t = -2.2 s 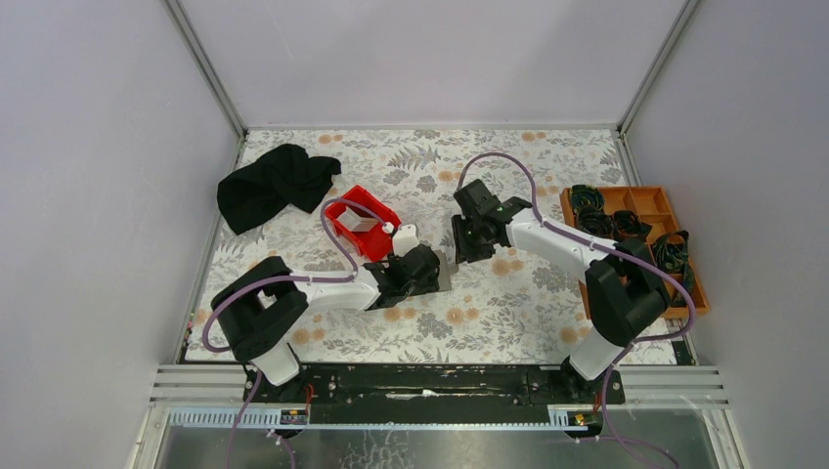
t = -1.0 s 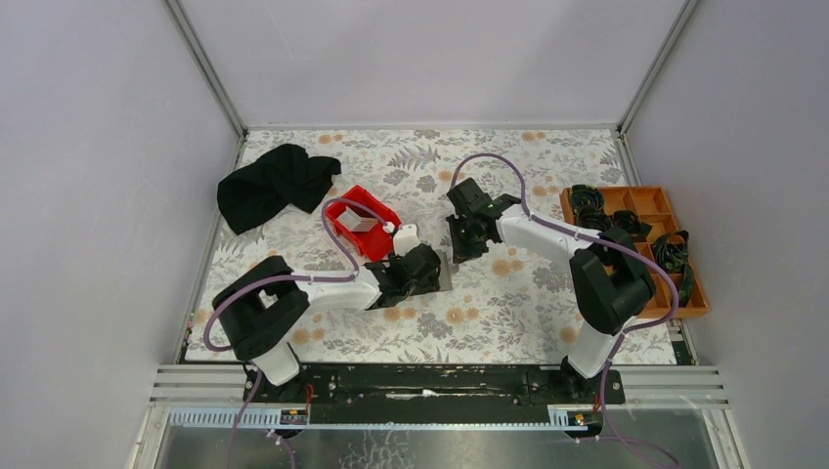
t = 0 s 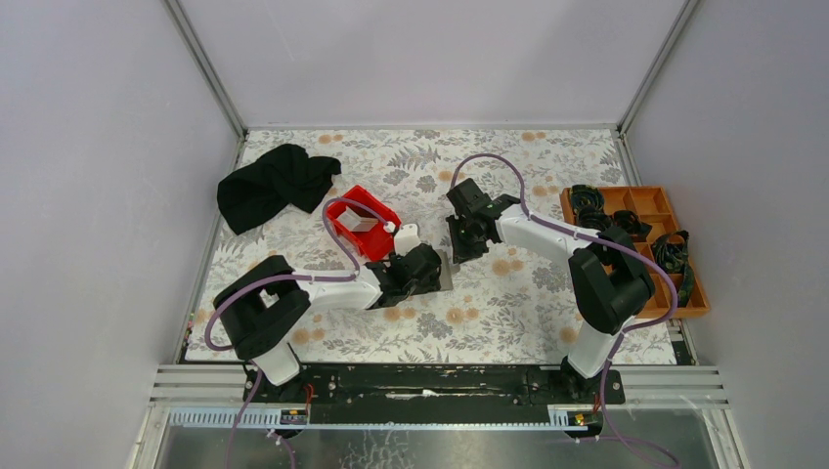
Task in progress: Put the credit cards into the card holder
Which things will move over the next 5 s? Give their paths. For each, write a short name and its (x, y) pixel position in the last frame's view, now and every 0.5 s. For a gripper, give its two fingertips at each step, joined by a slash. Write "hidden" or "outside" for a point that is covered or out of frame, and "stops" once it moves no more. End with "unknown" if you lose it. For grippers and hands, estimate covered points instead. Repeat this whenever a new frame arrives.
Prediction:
robot's left gripper: (418, 281)/(437, 278) (418, 281)/(437, 278) (419, 281)/(438, 278) (419, 281)/(438, 278) (419, 281)/(438, 278) (419, 281)/(438, 278) (419, 281)/(438, 278) (419, 281)/(438, 278) (419, 281)/(439, 278) (402, 283)/(424, 280) (393, 283)/(412, 279)

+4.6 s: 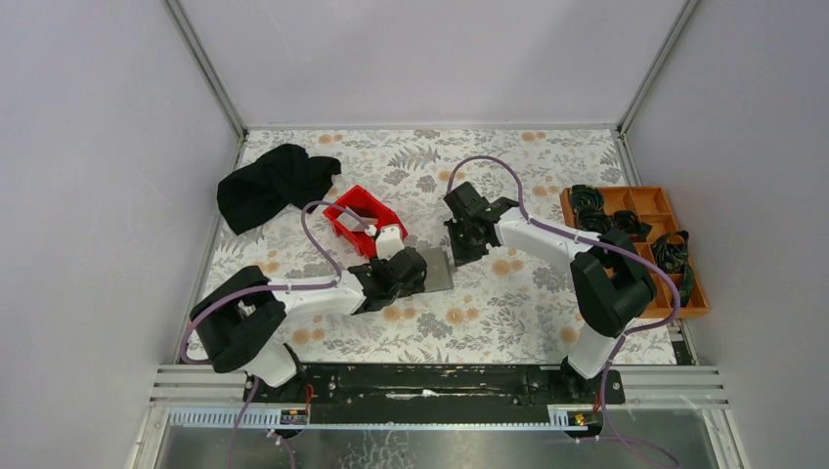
robot's right gripper: (457, 263)/(457, 263) (457, 262)/(457, 262) (449, 260)/(449, 260) (441, 261)/(441, 261) (437, 265)/(437, 265) (435, 264)/(435, 264) (435, 264)/(435, 264) (432, 264)/(432, 264) (427, 262)/(427, 262) (426, 262)/(427, 262) (423, 258)/(434, 254)

